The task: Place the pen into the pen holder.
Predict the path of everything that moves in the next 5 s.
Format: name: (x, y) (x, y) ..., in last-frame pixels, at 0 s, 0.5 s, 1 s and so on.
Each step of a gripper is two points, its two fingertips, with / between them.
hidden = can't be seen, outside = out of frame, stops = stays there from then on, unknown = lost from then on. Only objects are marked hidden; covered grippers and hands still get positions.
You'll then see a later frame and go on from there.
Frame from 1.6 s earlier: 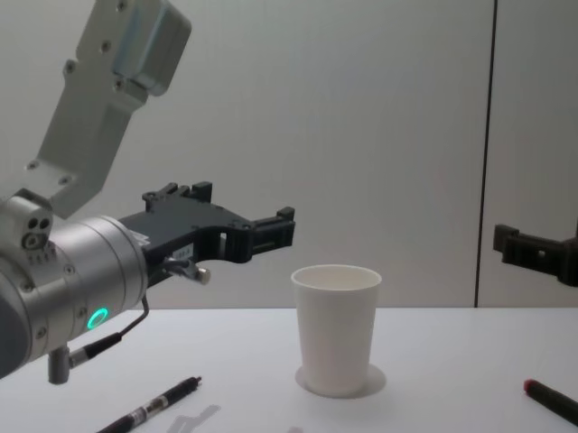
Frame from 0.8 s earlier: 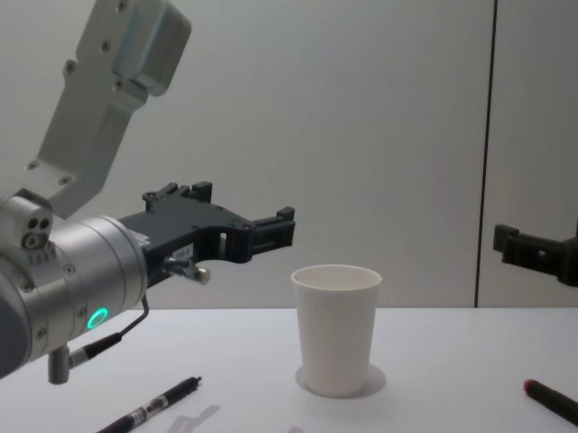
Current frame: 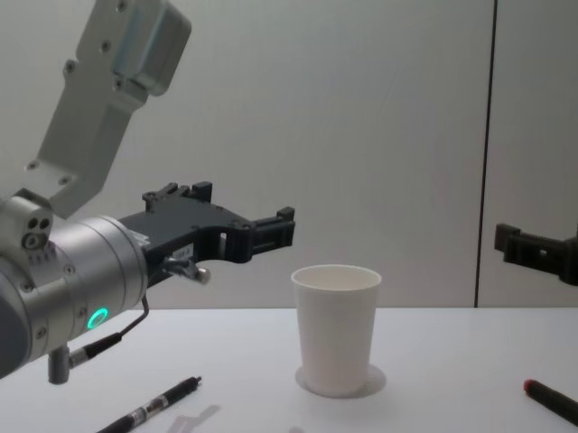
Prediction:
right gripper: (500, 237)/(576, 223) (508, 243)/(576, 229) (515, 253)/(576, 241) (514, 284)/(576, 272) (514, 315)/(576, 303) (510, 339)/(576, 329) (505, 353)/(576, 345) (508, 364)/(576, 355) (513, 375)/(576, 364) (518, 387)/(576, 373) (526, 390)/(573, 379)

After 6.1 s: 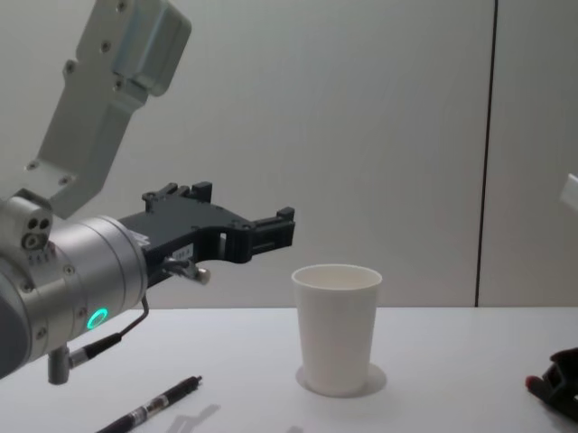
black marker with red ends: (568, 407) (559, 357) (551, 308) (542, 258) (515, 215) (478, 172) (432, 152) (386, 156) (352, 170) (339, 188) (334, 203)
right gripper: (547, 392)/(561, 388) (534, 336)/(548, 332) (520, 281)/(534, 275) (507, 225)/(521, 219) (480, 172)/(498, 165) (451, 129)/(470, 123) (412, 109)/(431, 103) (369, 113)/(389, 108) (337, 129)/(355, 124) (323, 147)/(342, 142) (319, 161)/(338, 156)

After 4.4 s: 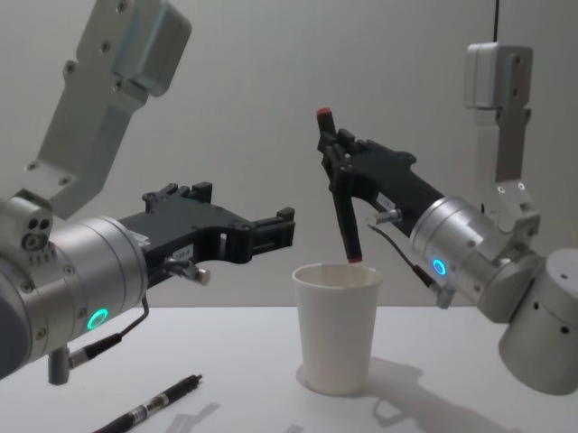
black marker with red ends: (340, 185) (335, 200) (337, 211) (343, 217) (341, 227) (330, 268) (322, 301) stops
right gripper: (324, 144)/(343, 139) (320, 159)/(339, 153) (321, 169)/(340, 164) (326, 174)/(346, 169) (325, 176)/(349, 170) (317, 178)/(363, 168) (318, 178)/(383, 166) (362, 175)/(429, 166) (421, 185)/(491, 179) (474, 210)/(545, 203) (510, 229)/(576, 221)

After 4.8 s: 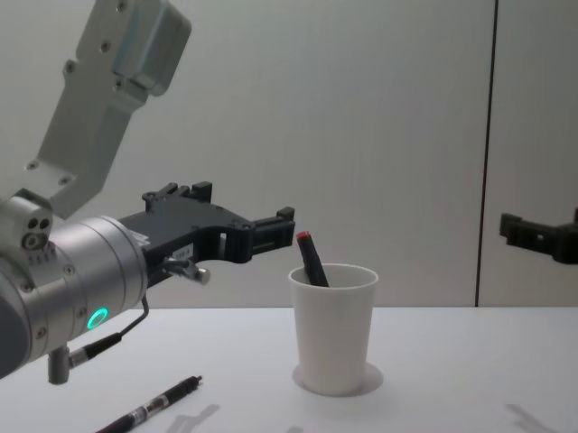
left gripper: (206, 198)/(289, 226) (206, 198)/(289, 226) (206, 198)/(289, 226) (200, 209)/(283, 237) (187, 239)/(266, 267) (172, 266)/(248, 296) (159, 283)/(235, 314) (150, 296)/(227, 323) (142, 314)/(220, 338) (133, 336)/(210, 362) (118, 351)/(194, 380)
right gripper: (506, 226)/(576, 217) (517, 234)/(576, 225) (528, 243)/(576, 233) (532, 247)/(576, 237) stops

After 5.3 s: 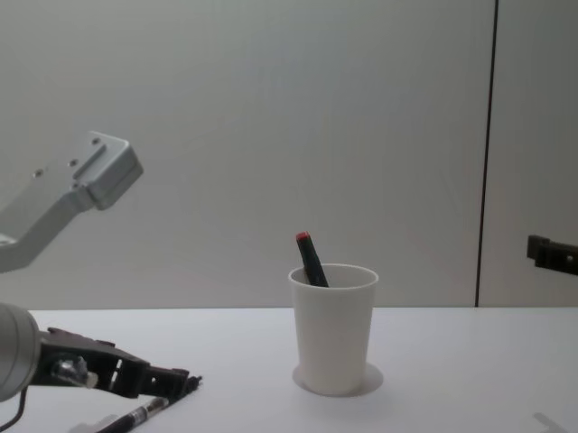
black and silver pen: (145, 411) (145, 411) (145, 411) (145, 411) (145, 411) (145, 411) (145, 411) (136, 410) (140, 411) (146, 367) (151, 323)
left gripper: (106, 354)/(182, 384) (93, 358)/(167, 386) (90, 369)/(162, 400) (87, 380)/(155, 415) (82, 387)/(148, 423) (81, 395)/(142, 426) (99, 407)/(133, 426) (113, 420)/(121, 426) (116, 422)/(125, 428) (123, 377)/(132, 382) (130, 332)/(140, 336)

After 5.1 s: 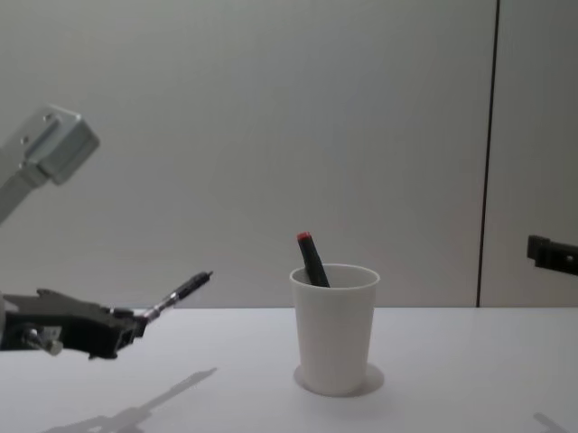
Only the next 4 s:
black and silver pen: (153, 314) (182, 254) (217, 195) (281, 163) (341, 173) (391, 198) (416, 210) (424, 215) (426, 215)
left gripper: (131, 323)/(142, 327) (159, 266)/(170, 270) (191, 210)/(203, 214) (254, 181)/(266, 185) (313, 191)/(326, 195) (360, 216)/(374, 219) (386, 228)/(399, 232) (394, 233)/(407, 236) (396, 233)/(409, 237)

